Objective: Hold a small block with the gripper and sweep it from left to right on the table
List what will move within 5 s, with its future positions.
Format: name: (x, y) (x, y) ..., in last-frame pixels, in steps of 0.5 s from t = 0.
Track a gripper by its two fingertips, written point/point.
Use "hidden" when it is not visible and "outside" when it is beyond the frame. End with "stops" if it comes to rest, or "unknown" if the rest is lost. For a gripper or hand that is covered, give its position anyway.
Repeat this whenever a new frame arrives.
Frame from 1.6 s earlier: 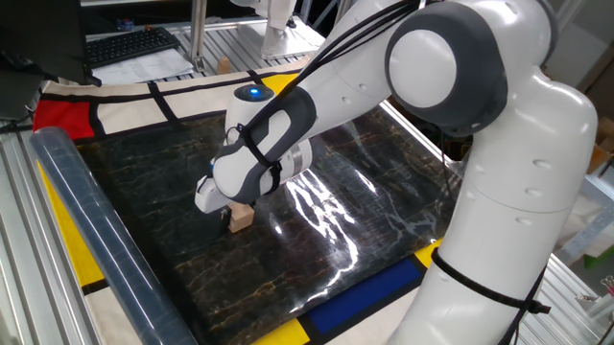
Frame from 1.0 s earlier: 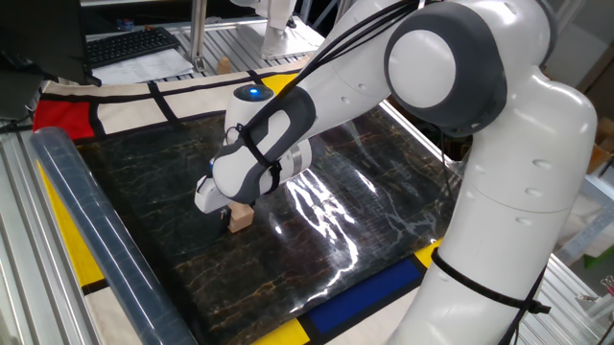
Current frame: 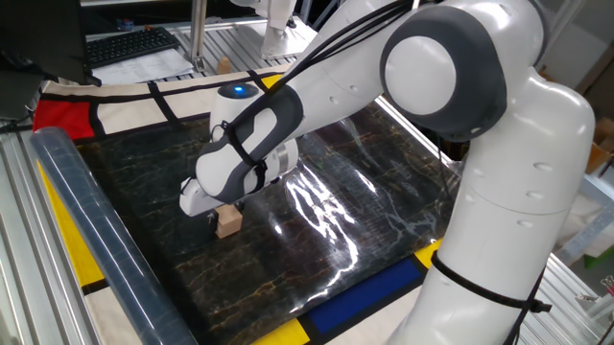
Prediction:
small wooden block: (227, 221) (229, 219) (230, 216) (231, 215) (227, 215) (223, 218) (217, 222) (207, 229) (211, 228) (229, 217) (231, 212)
gripper: (235, 219)/(217, 228) (234, 222)/(215, 230) (241, 215)/(223, 223) (238, 213)/(220, 222) (237, 213)/(219, 221) (232, 215)/(214, 223) (222, 222)/(202, 230) (213, 230)/(193, 238) (212, 230)/(192, 238) (232, 218)/(213, 227) (238, 211)/(220, 220)

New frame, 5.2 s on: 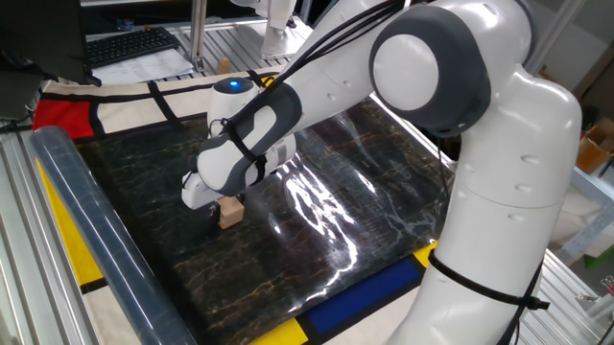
small wooden block: (230, 212) (227, 213) (223, 214) (224, 219) (231, 218) (229, 220) (225, 226) stops
gripper: (237, 210)/(219, 219) (236, 211)/(218, 219) (231, 214)/(212, 222) (230, 220)/(211, 228) (238, 217)/(220, 225) (238, 219)/(220, 227) (233, 227)/(214, 234) stops

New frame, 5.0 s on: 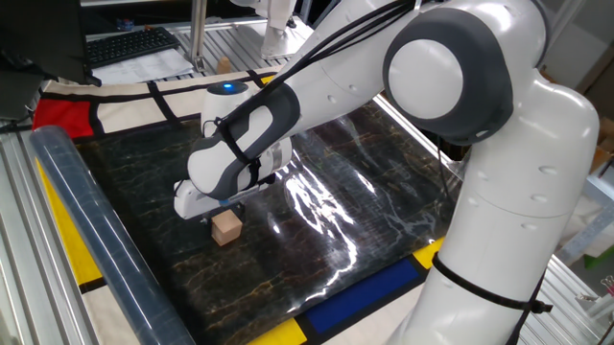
gripper: (234, 225)/(215, 233) (234, 225)/(215, 233) (241, 213)/(208, 226) (249, 198)/(216, 210) (265, 194)/(232, 207) (270, 193)/(239, 206) (270, 193)/(239, 206) (270, 193)/(239, 206) (252, 200)/(252, 200) (253, 201)/(253, 201) (259, 199)/(259, 199)

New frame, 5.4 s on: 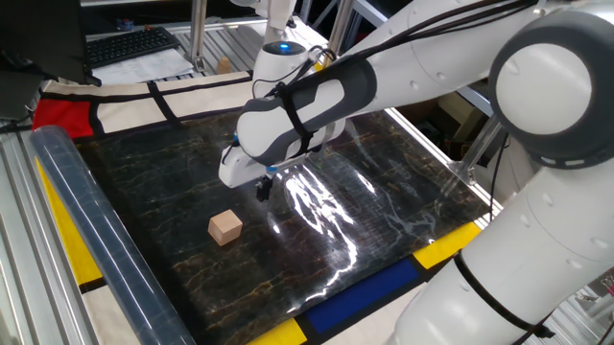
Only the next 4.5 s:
gripper: (263, 199)/(263, 199) (264, 201)/(264, 201) (272, 183)/(272, 183) (285, 163)/(285, 163) (304, 144)/(304, 144) (311, 142)/(311, 142) (317, 147)/(317, 147) (322, 163)/(322, 163) (312, 162)/(312, 162) (305, 161)/(305, 161)

